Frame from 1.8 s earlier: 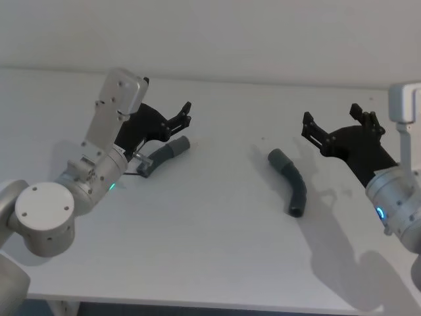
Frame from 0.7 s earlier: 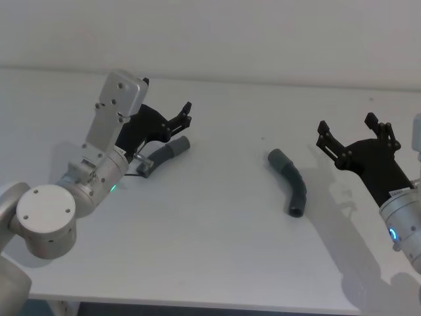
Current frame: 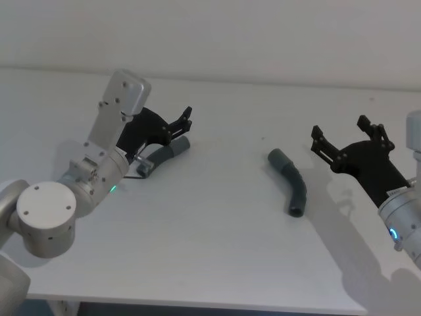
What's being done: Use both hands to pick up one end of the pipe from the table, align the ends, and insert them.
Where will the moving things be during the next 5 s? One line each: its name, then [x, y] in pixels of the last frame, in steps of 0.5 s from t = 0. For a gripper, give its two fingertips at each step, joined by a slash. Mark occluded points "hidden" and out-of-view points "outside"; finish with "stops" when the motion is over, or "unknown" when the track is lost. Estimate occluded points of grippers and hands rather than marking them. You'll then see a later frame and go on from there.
robot's left gripper: [149, 86]/[189, 111] [142, 103]/[179, 128] [139, 108]/[174, 135] [148, 108]/[180, 136] [152, 111]/[184, 140] [154, 116]/[186, 143] [154, 117]/[186, 143] [153, 118]/[185, 144] [152, 118]/[184, 144] [154, 120]/[185, 146] [158, 125]/[187, 152]
robot's right gripper: [315, 128]/[360, 116] [292, 148]/[333, 133] [280, 157]/[321, 146] [272, 165]/[313, 154] [267, 173]/[307, 160] [265, 176]/[305, 164] [266, 177]/[305, 166] [267, 178]/[303, 169] [274, 177]/[295, 171] [282, 176]/[289, 174] [282, 176]/[288, 174]

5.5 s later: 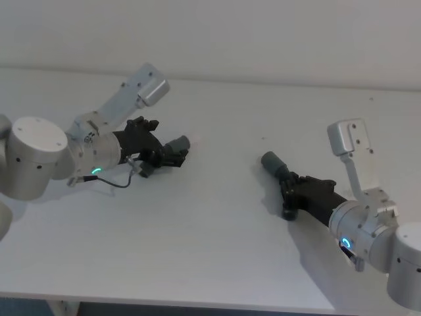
grey hose with white connector: [168, 152] [168, 152] [168, 152] [168, 152] [167, 151] [166, 150] [165, 149] [161, 137] [156, 120] [162, 117] [169, 122]
curved grey hose: [285, 183] [285, 183] [285, 183] [285, 183] [285, 183] [285, 183] [284, 181] [282, 165] [278, 145] [270, 149] [262, 159]
robot's left gripper: [157, 124]/[185, 153] [159, 128]/[186, 157] [156, 132]/[185, 158] [158, 135]/[183, 157] [164, 141]/[177, 151] [165, 142]/[175, 150] [165, 142]/[175, 150] [158, 130]/[169, 139] [153, 109]/[163, 120] [161, 105]/[169, 118] [168, 113]/[174, 127]
robot's right gripper: [282, 176]/[288, 174] [282, 176]/[288, 174] [282, 176]/[288, 174] [282, 176]/[288, 174] [282, 176]/[288, 174] [282, 176]/[288, 174] [282, 176]/[288, 174] [281, 159]/[287, 157] [275, 138]/[282, 135] [264, 142]/[270, 138] [255, 158]/[260, 152]

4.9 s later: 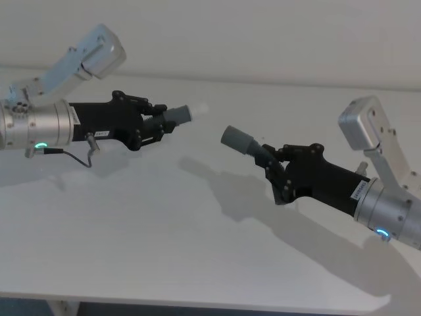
grey hose with white connector: [168, 120] [172, 127] [177, 133] [180, 138] [180, 139] [180, 141] [183, 142] [182, 144] [180, 146] [179, 147] [178, 149]
robot's left gripper: [166, 111]/[173, 125] [175, 122]/[180, 136] [181, 127]/[185, 141] [181, 128]/[185, 142] [179, 128]/[184, 143] [180, 132]/[185, 146] [183, 134]/[188, 149] [184, 137]/[189, 151] [183, 138]/[187, 152] [182, 139]/[186, 154] [181, 140]/[185, 155]
robot's right gripper: [256, 155]/[261, 149] [254, 161]/[258, 155] [253, 162]/[258, 156] [256, 164]/[260, 157] [257, 164]/[262, 158] [256, 160]/[260, 154] [253, 159]/[257, 153] [250, 157]/[255, 151] stops

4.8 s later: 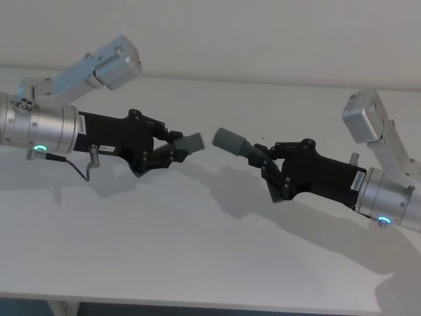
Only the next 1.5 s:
grey hose with white connector: [178, 148] [178, 150] [175, 154] [173, 157]
robot's left gripper: [182, 140]/[185, 155] [182, 141]/[185, 156] [180, 146]/[182, 161] [177, 149]/[178, 165]

